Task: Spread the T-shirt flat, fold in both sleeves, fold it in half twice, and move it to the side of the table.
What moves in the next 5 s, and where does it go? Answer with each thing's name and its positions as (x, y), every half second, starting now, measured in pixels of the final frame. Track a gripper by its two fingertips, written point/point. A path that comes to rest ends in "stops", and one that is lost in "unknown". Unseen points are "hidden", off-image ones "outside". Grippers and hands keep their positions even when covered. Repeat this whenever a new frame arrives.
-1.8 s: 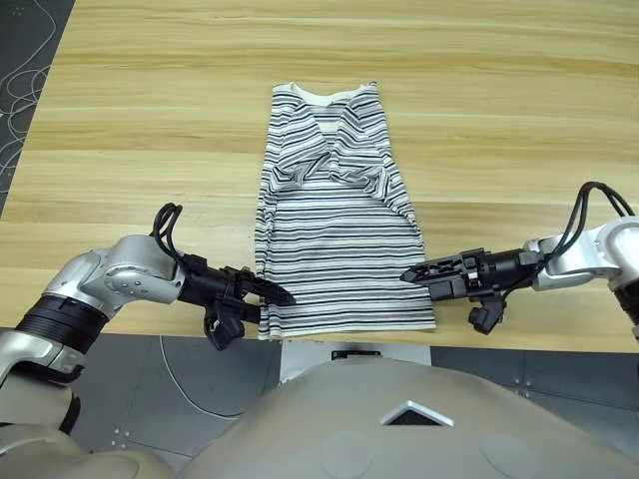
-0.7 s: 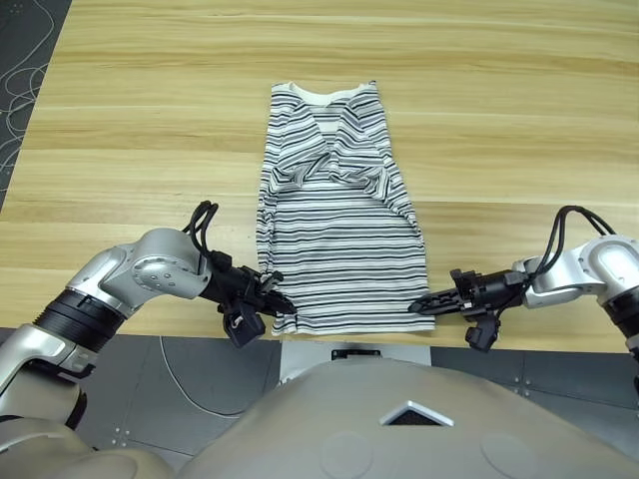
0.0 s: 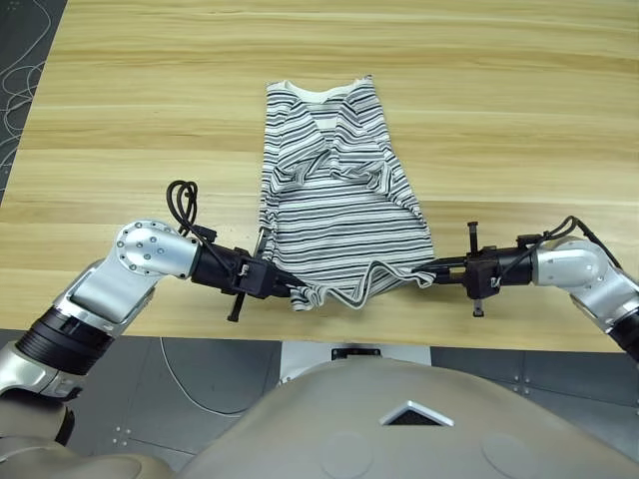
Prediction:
black and white striped T-shirt: (337, 203) (341, 172) (334, 138) (330, 138) (327, 141) (324, 141) (327, 144) (340, 161) (374, 201) (390, 200) (393, 201)
left gripper: (307, 285)/(304, 292) (302, 178)/(301, 192) (277, 92)/(281, 101) (273, 88)/(282, 99) (233, 53)/(258, 69) (210, 21)/(246, 49) (276, 69)/(299, 105) (303, 122)/(321, 150) (339, 186)/(353, 216) (340, 149)/(361, 183) (289, 114)/(310, 141)
right gripper: (410, 270)/(415, 278) (422, 175)/(421, 186) (401, 88)/(398, 100) (390, 64)/(382, 88) (400, 32)/(381, 71) (404, 43)/(375, 86) (387, 106)/(362, 149) (405, 106)/(386, 152) (456, 100)/(436, 150) (457, 46)/(430, 106) (455, 97)/(421, 151)

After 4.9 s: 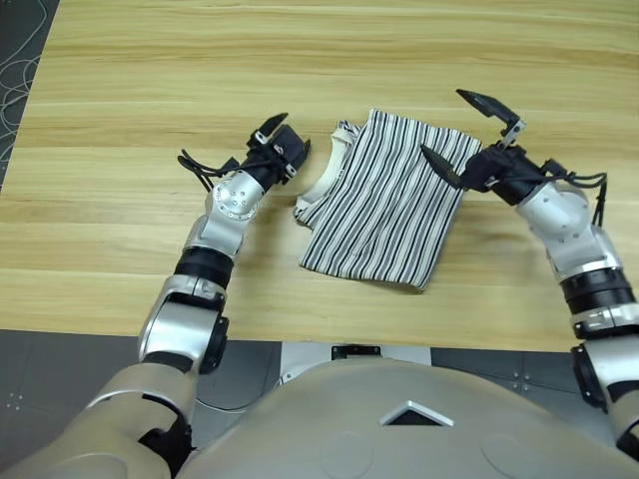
black and white striped T-shirt: (390, 200) (402, 208) (413, 217) (425, 220) (429, 220) (428, 216) (423, 213) (418, 217) stops
left gripper: (289, 113)/(310, 140) (293, 120)/(313, 147) (298, 128)/(316, 155) (299, 122)/(318, 150) (296, 115)/(315, 143) (291, 115)/(310, 142) (287, 77)/(311, 108) (284, 29)/(310, 66) (303, 171)/(299, 206) (347, 224)/(339, 255) (370, 233)/(361, 260)
right gripper: (456, 90)/(420, 145) (450, 124)/(425, 174) (444, 158)/(429, 204) (460, 131)/(439, 183) (482, 112)/(454, 164) (483, 131)/(464, 173) (477, 92)/(455, 142) (502, 58)/(463, 117) (476, 182)/(482, 213) (461, 228)/(477, 251) (451, 239)/(469, 257)

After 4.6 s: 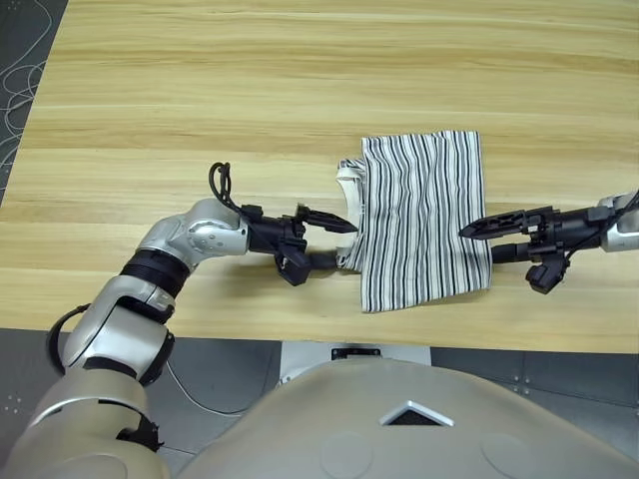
black and white striped T-shirt: (418, 217) (417, 217) (415, 218) (411, 214) (402, 215) (391, 221) (384, 199) (377, 169) (372, 151) (382, 142) (394, 136)
left gripper: (357, 230)/(349, 260) (373, 233)/(364, 260) (380, 241)/(374, 256) (371, 241)/(368, 246) (357, 243)/(356, 250) (342, 253)/(345, 264) (330, 218)/(333, 229) (313, 173)/(316, 182) (301, 160)/(305, 164) (295, 145)/(299, 148) (291, 130)/(296, 131)
right gripper: (458, 234)/(475, 255) (450, 240)/(468, 257) (444, 249)/(457, 258) (439, 251)/(445, 254) (437, 241)/(442, 246) (441, 228)/(444, 236) (430, 201)/(432, 203) (417, 173)/(420, 168) (400, 146)/(407, 142) (456, 86)/(428, 100) (530, 18)/(457, 55)

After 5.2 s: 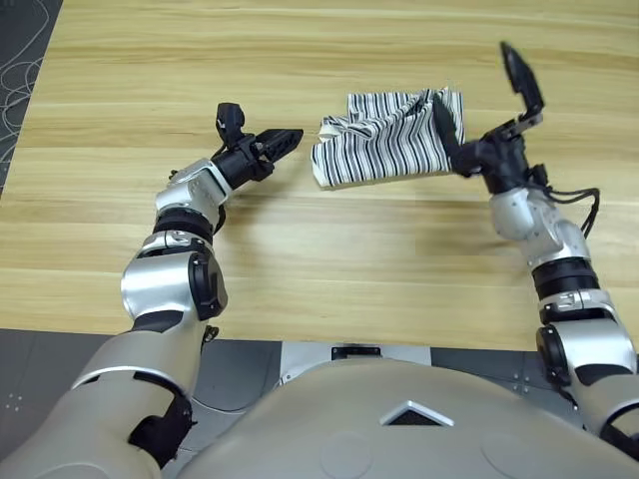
black and white striped T-shirt: (391, 139) (391, 139) (391, 139) (391, 139) (393, 155) (395, 179) (395, 187) (395, 187) (393, 183) (391, 171) (385, 160)
left gripper: (298, 131)/(304, 132) (299, 132)/(305, 133) (301, 133)/(309, 134) (308, 135)/(321, 137) (303, 119)/(318, 120) (306, 109)/(322, 111) (339, 129)/(360, 137) (341, 131)/(364, 143) (340, 134)/(363, 148) (340, 135)/(363, 149) (332, 135)/(356, 147)
right gripper: (502, 41)/(435, 94) (413, 83)/(368, 134) (413, 40)/(379, 100) (415, 45)/(381, 103) (415, 75)/(383, 130) (416, 102)/(383, 156) (439, 75)/(391, 136) (427, 125)/(391, 184) (416, 143)/(386, 198) (416, 111)/(382, 163) (405, 110)/(369, 150)

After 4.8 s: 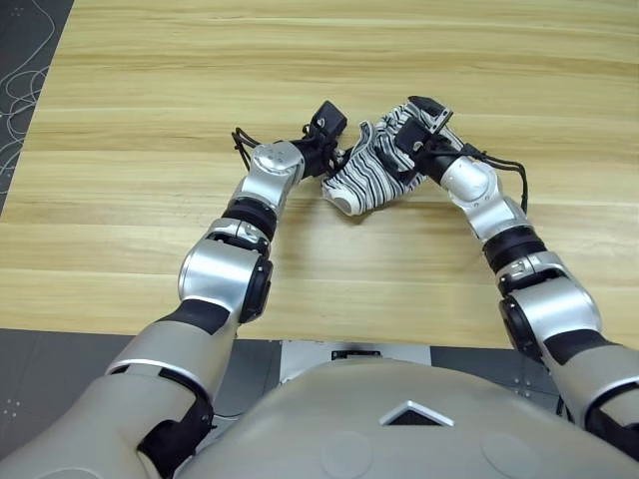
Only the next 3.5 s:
black and white striped T-shirt: (391, 158) (377, 163) (373, 165) (374, 168) (376, 170) (395, 167) (472, 154) (549, 141)
left gripper: (340, 136)/(363, 150) (318, 112)/(345, 126) (315, 47)/(347, 72) (372, 134)/(398, 159) (280, 119)/(312, 126) (232, 96)/(267, 98) (207, 101)/(239, 97) (182, 107)/(211, 97)
right gripper: (408, 98)/(374, 147) (402, 123)/(366, 153) (405, 127)/(371, 153) (405, 131)/(371, 161) (406, 134)/(372, 167) (429, 130)/(393, 160) (525, 119)/(476, 130) (620, 108)/(559, 99)

